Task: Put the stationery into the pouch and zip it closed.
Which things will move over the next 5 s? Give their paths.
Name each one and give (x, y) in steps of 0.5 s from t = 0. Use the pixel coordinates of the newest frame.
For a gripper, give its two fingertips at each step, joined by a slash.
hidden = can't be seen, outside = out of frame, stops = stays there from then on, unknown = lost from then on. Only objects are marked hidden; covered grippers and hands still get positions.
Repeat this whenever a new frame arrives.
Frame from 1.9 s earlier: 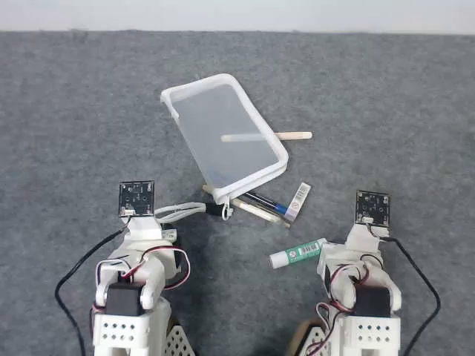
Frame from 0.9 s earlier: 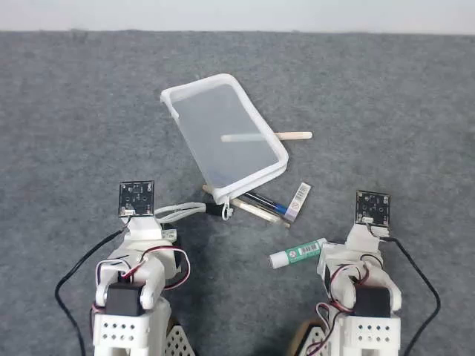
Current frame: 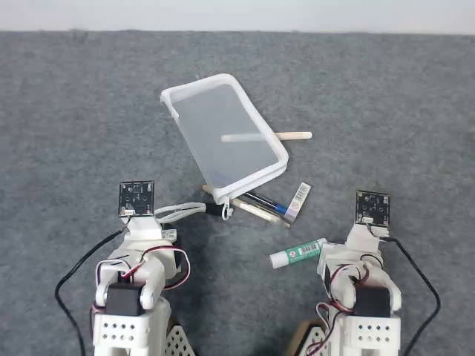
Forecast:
left gripper: (151, 225)/(165, 223) (151, 225)/(165, 223) (153, 217)/(163, 216) (146, 207)/(157, 206) (134, 194)/(148, 193) (122, 184)/(140, 183) (111, 187)/(137, 180) (100, 190)/(134, 178) (91, 192)/(132, 176) stops
right gripper: (334, 243)/(344, 244) (334, 243)/(344, 244) (334, 243)/(344, 244) (334, 235)/(343, 234) (333, 220)/(342, 216) (324, 209)/(333, 203) (280, 213)/(295, 206) (235, 217)/(257, 209) (197, 217)/(224, 210) (194, 216)/(221, 208) (203, 213)/(214, 208)

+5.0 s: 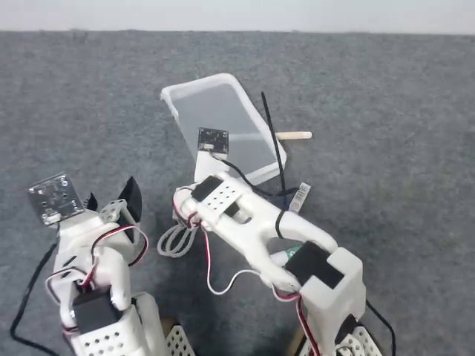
left gripper: (91, 192)/(132, 176) (91, 192)/(132, 176) (91, 192)/(132, 176) (91, 192)/(132, 176) (91, 192)/(132, 176) (91, 192)/(132, 176) (91, 192)/(132, 176) (91, 192)/(132, 176) (94, 194)/(134, 178) (98, 193)/(142, 178) (100, 192)/(147, 177)
right gripper: (203, 213)/(214, 208) (214, 207)/(224, 202) (224, 202)/(235, 196) (226, 200)/(240, 194) (217, 205)/(238, 197) (209, 209)/(232, 202) (201, 212)/(226, 206) (203, 215)/(223, 210) (207, 216)/(216, 212) (216, 210)/(230, 202) (219, 216)/(238, 204)

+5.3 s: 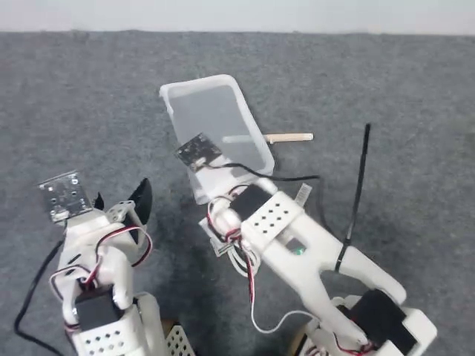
translucent white zipper pouch: (216, 136) (216, 136) (214, 136) (212, 137) (210, 136) (209, 136) (208, 139) (204, 143) (200, 147) (176, 151) (174, 151)
left gripper: (99, 192)/(146, 177) (96, 193)/(144, 177) (96, 193)/(144, 177) (96, 193)/(144, 177) (106, 193)/(157, 179) (126, 190)/(180, 183) (137, 183)/(191, 180) (141, 181)/(178, 181) (145, 181)/(160, 185) (128, 184)/(135, 186) (127, 184)/(134, 185)
right gripper: (215, 229)/(237, 215) (206, 231)/(228, 216) (209, 226)/(226, 216) (210, 219)/(218, 213) (207, 202)/(215, 197) (208, 187)/(216, 183) (207, 193)/(215, 188) (209, 202)/(217, 196) (212, 211)/(220, 205) (234, 200)/(242, 194) (258, 186)/(265, 180)

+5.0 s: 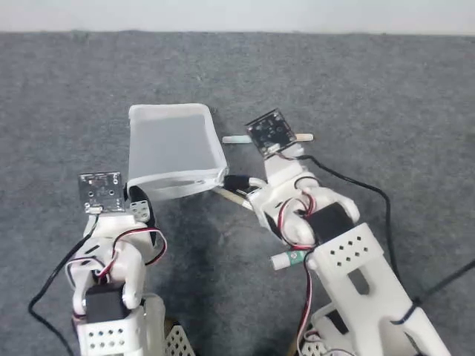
translucent white zipper pouch: (174, 151) (174, 151) (179, 152) (190, 162) (189, 167) (185, 170) (180, 172) (180, 174) (162, 174) (157, 174) (157, 174)
left gripper: (127, 184)/(134, 185) (127, 184)/(134, 185) (123, 183)/(155, 182) (124, 183)/(163, 189) (125, 185)/(156, 191) (126, 186)/(148, 191) (127, 188)/(139, 192) (128, 188)/(137, 192) (112, 190)/(121, 193) (108, 190)/(117, 193) (108, 190)/(117, 193)
right gripper: (258, 186)/(265, 180) (270, 181)/(278, 176) (260, 190)/(269, 184) (263, 201)/(274, 194) (272, 200)/(283, 194) (280, 196)/(291, 192) (288, 193)/(299, 190) (290, 189)/(309, 183) (292, 190)/(319, 184) (286, 192)/(315, 186) (285, 196)/(313, 191)

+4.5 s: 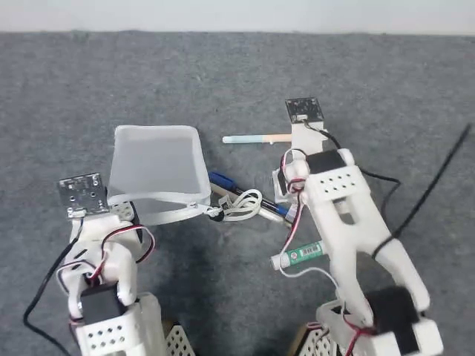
translucent white zipper pouch: (157, 174) (157, 174) (157, 174) (157, 174) (155, 174) (159, 167) (170, 158) (170, 158) (171, 156) (171, 152) (172, 148)
eraser with barcode sleeve: (298, 202) (298, 202) (296, 203) (293, 204) (292, 206) (291, 205) (286, 197) (278, 177) (265, 159) (231, 151) (198, 143)
left gripper: (108, 190)/(117, 193) (108, 190)/(117, 193) (108, 190)/(117, 193) (108, 190)/(117, 193) (105, 187)/(114, 190) (105, 174)/(114, 177) (114, 155)/(122, 159) (119, 146)/(127, 150) (122, 139)/(131, 142) (122, 138)/(131, 140) (121, 136)/(130, 138)
right gripper: (286, 192)/(315, 186) (285, 196)/(313, 191) (284, 198)/(309, 194) (284, 197)/(306, 195) (284, 196)/(300, 194) (282, 194)/(298, 192) (276, 188)/(294, 185) (266, 171)/(286, 165) (251, 155)/(273, 147) (217, 146)/(236, 136) (183, 138)/(200, 124)

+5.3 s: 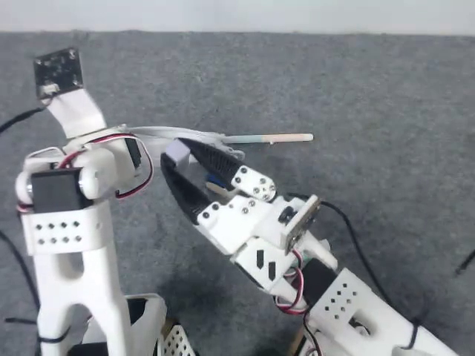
translucent white zipper pouch: (174, 148) (174, 148) (174, 145) (178, 146) (182, 147) (179, 150) (177, 149) (166, 148) (148, 147) stops
eraser with barcode sleeve: (179, 155) (170, 154) (168, 156) (173, 158) (172, 148) (174, 152) hidden hidden hidden hidden hidden
left gripper: (121, 136)/(130, 138) (122, 136)/(131, 139) (123, 137)/(132, 139) (127, 138)/(136, 140) (131, 137)/(140, 139) (130, 137)/(139, 140) (127, 138)/(136, 140) (116, 137)/(125, 140) (102, 136)/(111, 139) stops
right gripper: (163, 154)/(179, 138) (154, 154)/(168, 138) (154, 155)/(167, 140) (158, 157)/(171, 143) (156, 146)/(170, 132) (159, 150)/(173, 135) (165, 152)/(180, 134) (190, 144)/(208, 128) (239, 134)/(259, 126) (271, 164)/(294, 158) (287, 211)/(312, 205)

